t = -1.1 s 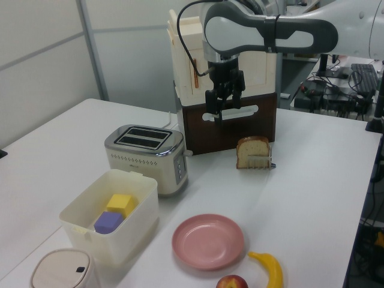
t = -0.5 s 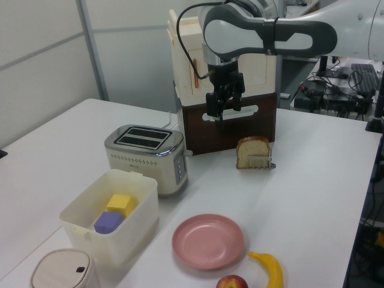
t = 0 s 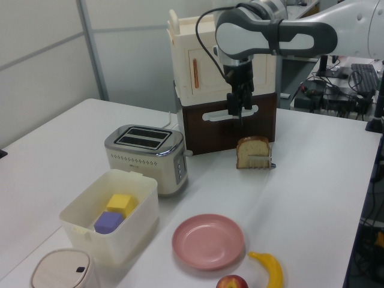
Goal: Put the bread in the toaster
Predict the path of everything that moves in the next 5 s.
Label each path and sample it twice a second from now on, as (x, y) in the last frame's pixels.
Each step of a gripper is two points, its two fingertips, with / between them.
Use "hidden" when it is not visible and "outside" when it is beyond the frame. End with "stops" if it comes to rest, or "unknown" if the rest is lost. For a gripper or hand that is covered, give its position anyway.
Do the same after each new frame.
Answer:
slice of bread: (253, 152) (253, 152) (253, 152) (253, 152) (253, 152) (252, 152) (251, 152) (235, 133) (206, 110) (178, 99) (154, 105)
gripper: (248, 109)/(238, 124) (270, 120)/(263, 137) (278, 128)/(274, 143) (274, 144)/(272, 153) (273, 143)/(272, 151) (272, 142)/(271, 150) (269, 144)/(268, 147) (257, 129)/(257, 131) (225, 103)/(224, 105) (200, 100)/(198, 101) (170, 106)/(168, 107)

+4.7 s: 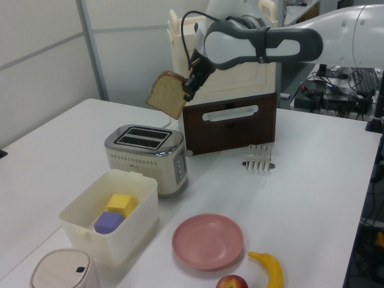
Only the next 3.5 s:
slice of bread: (168, 95) (142, 113) (139, 119) (142, 125) (140, 138) (139, 143) stops
gripper: (188, 98)/(187, 100) (163, 117)/(161, 118) (159, 125)/(157, 126) (159, 127)/(157, 128) (167, 133)/(162, 137) (175, 127)/(156, 138) (191, 130)/(172, 144) unknown

